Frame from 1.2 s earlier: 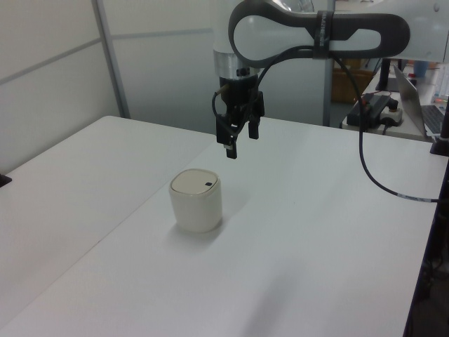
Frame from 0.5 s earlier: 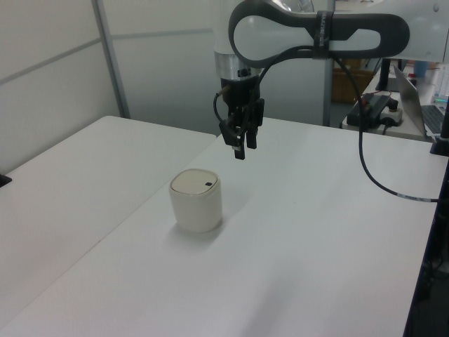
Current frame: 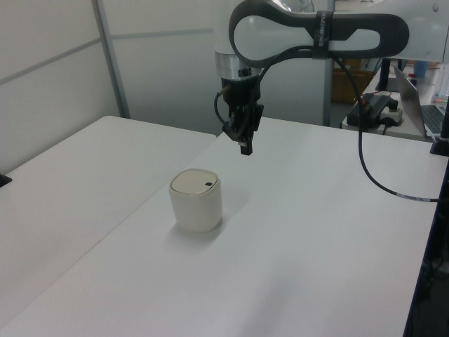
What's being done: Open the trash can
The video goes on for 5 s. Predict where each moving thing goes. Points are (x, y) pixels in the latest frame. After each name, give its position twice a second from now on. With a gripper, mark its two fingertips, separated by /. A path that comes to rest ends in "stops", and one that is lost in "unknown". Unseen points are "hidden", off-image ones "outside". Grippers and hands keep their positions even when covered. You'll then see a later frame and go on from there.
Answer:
cream trash can lid: (193, 181) (193, 181) (193, 181) (193, 181) (193, 181) (193, 181) (189, 177) (175, 163) stops
gripper: (247, 153)/(246, 154) (240, 153)/(240, 153) (221, 172)/(220, 172) (212, 178)/(212, 178) (209, 183)/(209, 183) (210, 182)/(210, 182) (209, 177)/(209, 177) (216, 153)/(216, 153) (232, 146)/(232, 146) (237, 150)/(237, 150) (240, 150)/(233, 157)

